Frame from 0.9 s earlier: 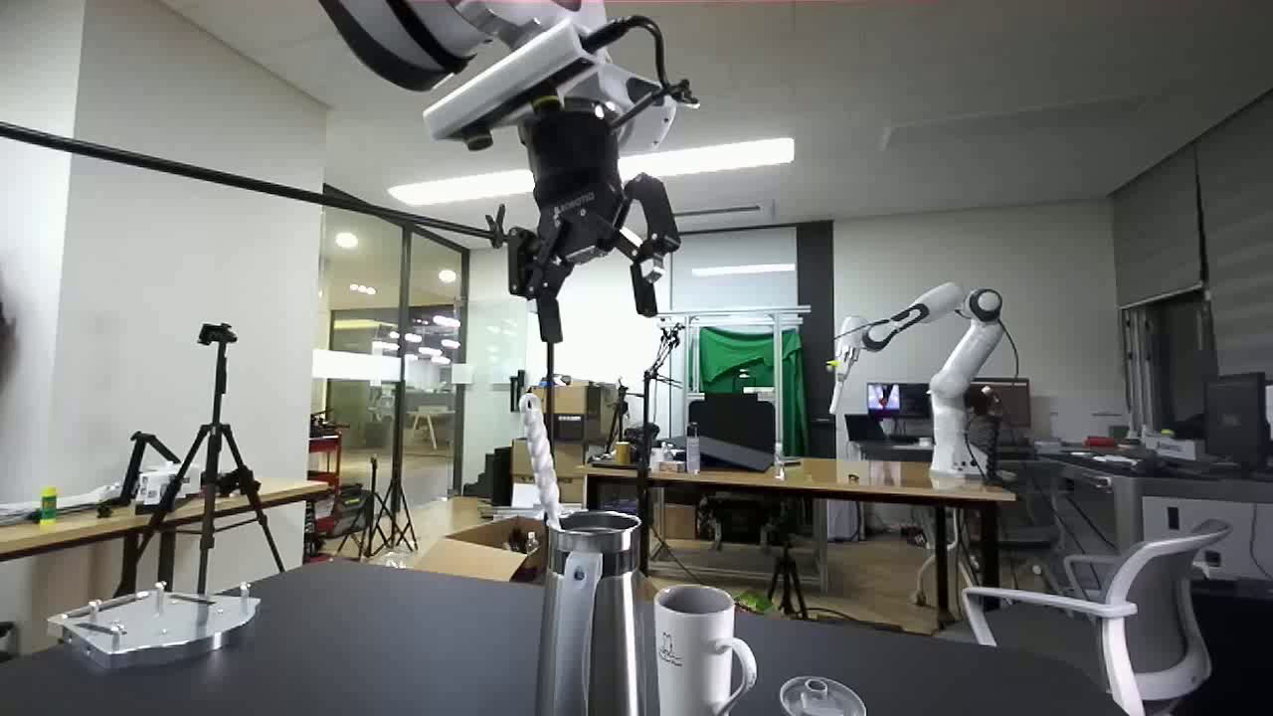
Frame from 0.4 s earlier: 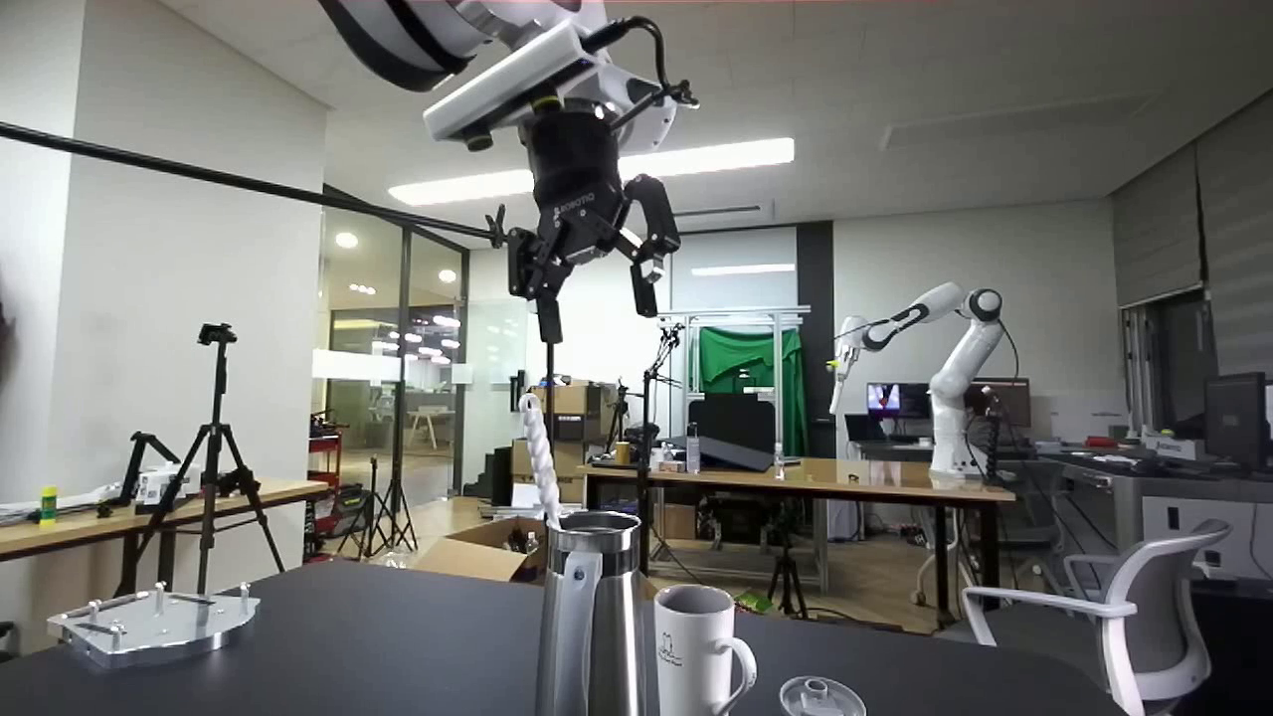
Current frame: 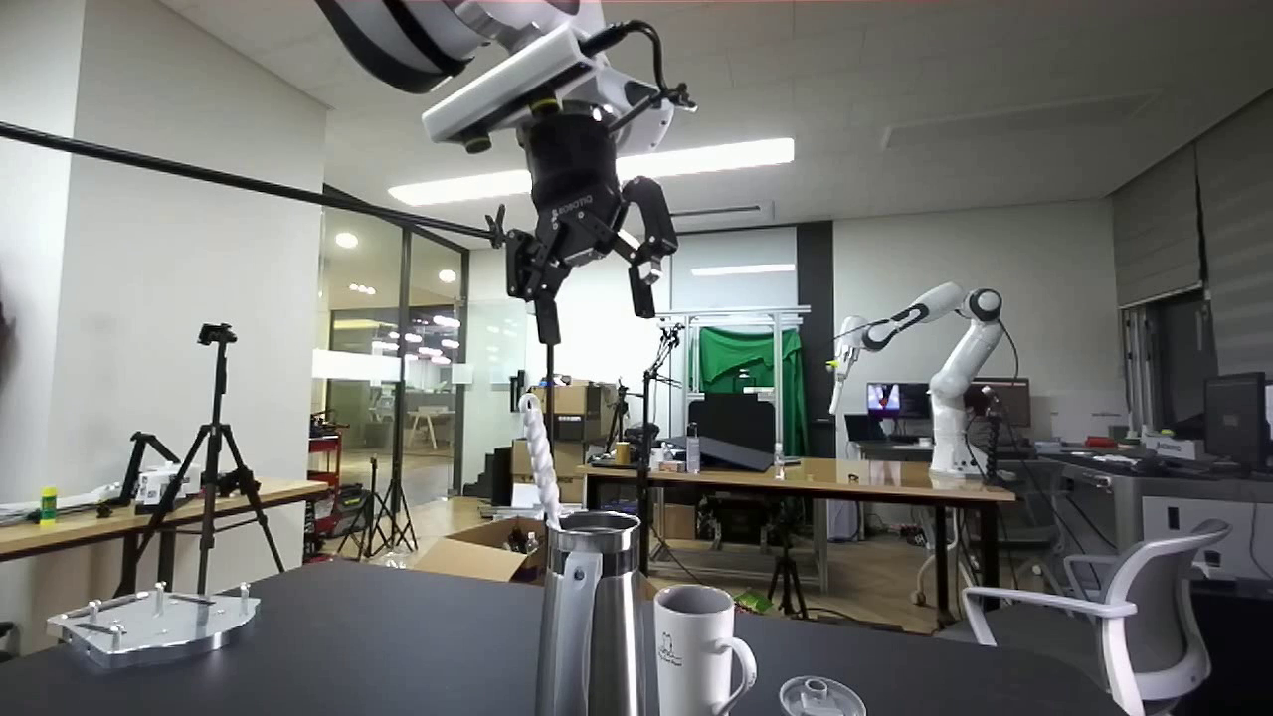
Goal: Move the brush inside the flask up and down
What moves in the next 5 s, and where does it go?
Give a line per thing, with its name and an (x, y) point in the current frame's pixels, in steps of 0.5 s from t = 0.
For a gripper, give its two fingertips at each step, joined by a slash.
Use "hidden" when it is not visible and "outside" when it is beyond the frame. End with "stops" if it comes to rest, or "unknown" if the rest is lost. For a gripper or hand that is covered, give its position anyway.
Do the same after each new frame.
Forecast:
white twisted-handle brush: (555, 527) (555, 527) (555, 527) (555, 527) (555, 527) (561, 530) (569, 512) (587, 471) (589, 493) (587, 501) (590, 463)
gripper: (643, 319)/(555, 344) (605, 324)/(524, 346) (589, 370)/(506, 394) (593, 417)/(508, 439) (583, 445)/(519, 459) (553, 462)/(535, 465) (562, 440)/(549, 441) (595, 371)/(581, 373) (603, 386)/(590, 388) (592, 455)/(578, 456) (610, 351)/(595, 353)

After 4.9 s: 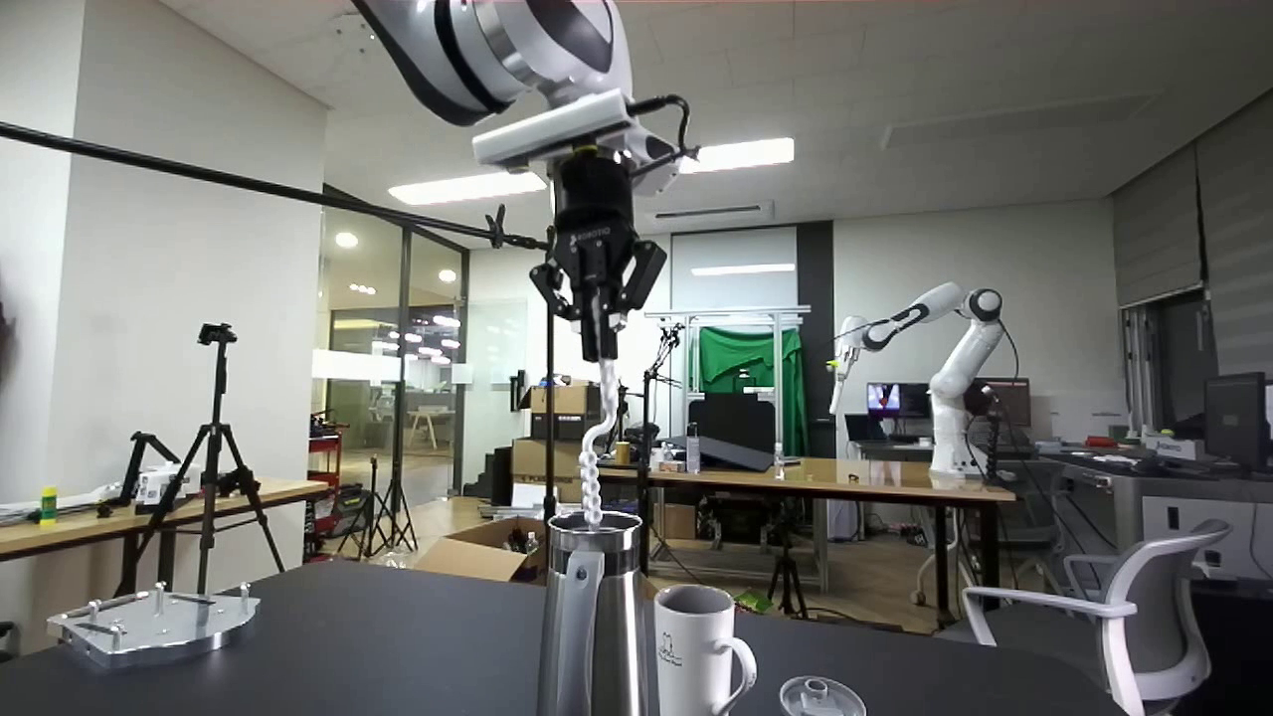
white twisted-handle brush: (591, 459) (586, 486) (584, 498) (591, 451) (577, 518) (577, 463) (576, 491) (578, 481) (578, 462) (571, 524) (593, 464)
gripper: (608, 364)/(594, 366) (600, 397)/(586, 398) (602, 407)/(588, 407) (600, 345)/(585, 347) (587, 448)/(572, 449) (601, 327)/(586, 329) (581, 433)/(565, 434) (602, 367)/(588, 369) (578, 358)/(563, 359) (562, 461)/(547, 461) (583, 352)/(568, 353)

